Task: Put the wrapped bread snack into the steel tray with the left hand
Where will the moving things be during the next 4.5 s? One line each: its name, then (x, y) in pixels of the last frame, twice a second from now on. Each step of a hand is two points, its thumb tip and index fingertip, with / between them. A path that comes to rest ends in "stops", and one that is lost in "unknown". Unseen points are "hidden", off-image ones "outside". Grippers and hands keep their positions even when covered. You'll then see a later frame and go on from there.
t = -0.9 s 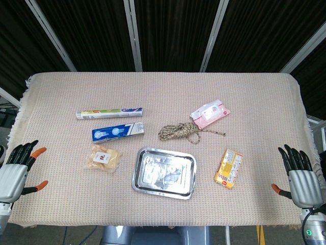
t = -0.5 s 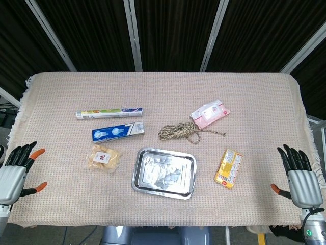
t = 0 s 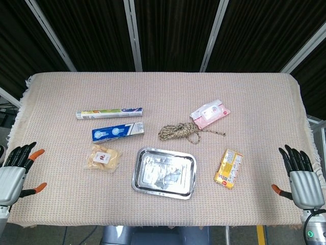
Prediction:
wrapped bread snack: (103, 158) (103, 158) (103, 158) (103, 158) (103, 158) (108, 160) (126, 165) (158, 171) (170, 174) (170, 174)
left robot hand: (46, 184)/(44, 151) (63, 180)/(68, 149) (89, 175)/(98, 146) (104, 175)/(113, 148) (110, 173)/(117, 151) (116, 169)/(121, 151) (132, 172)/(137, 156) (147, 179)/(156, 154) (117, 175)/(123, 140) (81, 169)/(79, 134)

